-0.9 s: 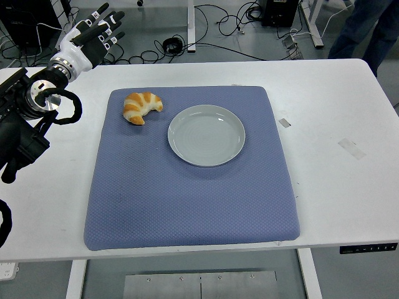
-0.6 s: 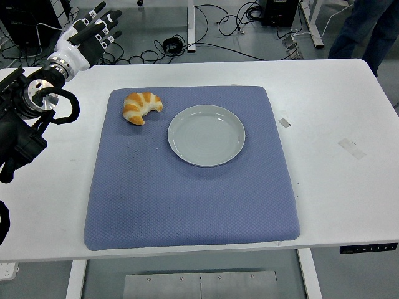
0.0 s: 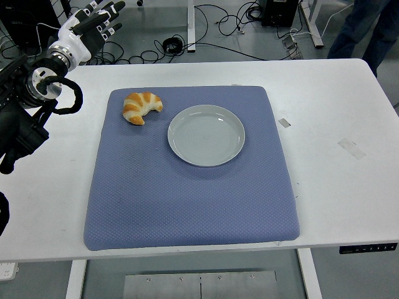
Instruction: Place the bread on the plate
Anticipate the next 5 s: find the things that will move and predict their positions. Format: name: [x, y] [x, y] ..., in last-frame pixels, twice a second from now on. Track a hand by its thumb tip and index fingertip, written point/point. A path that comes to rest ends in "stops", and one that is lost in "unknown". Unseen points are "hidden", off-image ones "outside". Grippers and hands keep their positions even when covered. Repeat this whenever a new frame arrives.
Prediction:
croissant: [142, 107] [142, 107] [142, 107] [142, 107] [142, 107] [142, 107] [142, 107] [142, 107] [141, 109] [149, 98] [178, 105]
black and white robot hand: [124, 4]/[106, 0] outside outside [140, 41]/[124, 3] [137, 87]/[141, 45] [139, 104]/[143, 63] [143, 113]/[145, 74] [144, 119]/[145, 80] [144, 115]/[147, 91] [151, 99]/[155, 83] [181, 105]/[186, 90]

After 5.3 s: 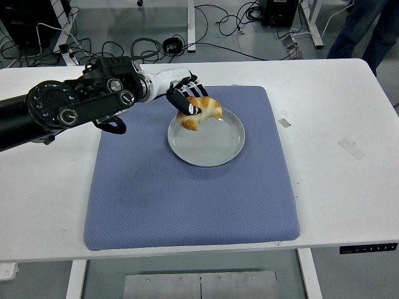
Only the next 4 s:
croissant: [198, 111] [198, 123] [203, 132] stops
black and white robot hand: [201, 111]/[208, 97] [201, 124]/[208, 110] [206, 132]/[213, 118] [204, 131]/[211, 116] [204, 128]/[211, 111] [207, 127]/[212, 97] [212, 104]/[209, 61] [191, 68]/[175, 37] [158, 33]/[138, 13]

